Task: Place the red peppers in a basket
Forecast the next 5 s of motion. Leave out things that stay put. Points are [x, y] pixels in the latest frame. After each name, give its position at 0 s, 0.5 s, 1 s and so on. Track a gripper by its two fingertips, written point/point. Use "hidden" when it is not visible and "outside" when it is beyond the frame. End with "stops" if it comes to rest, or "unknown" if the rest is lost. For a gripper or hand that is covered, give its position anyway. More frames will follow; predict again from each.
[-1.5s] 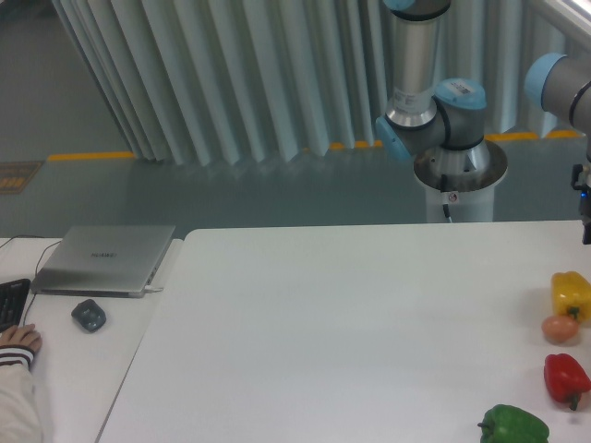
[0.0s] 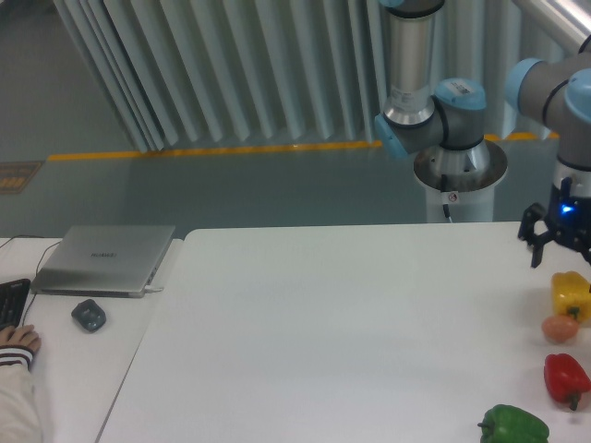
red bell pepper: [566, 379] [566, 379] [566, 379] [566, 379] [566, 379] [574, 366] [583, 352] [589, 345] hidden hidden hidden
gripper: outside/[537, 264] [581, 304]/[520, 290] [588, 344]/[527, 332] outside/[537, 351] outside/[543, 371] [576, 381]/[565, 379] [564, 357]/[553, 355] outside outside outside outside

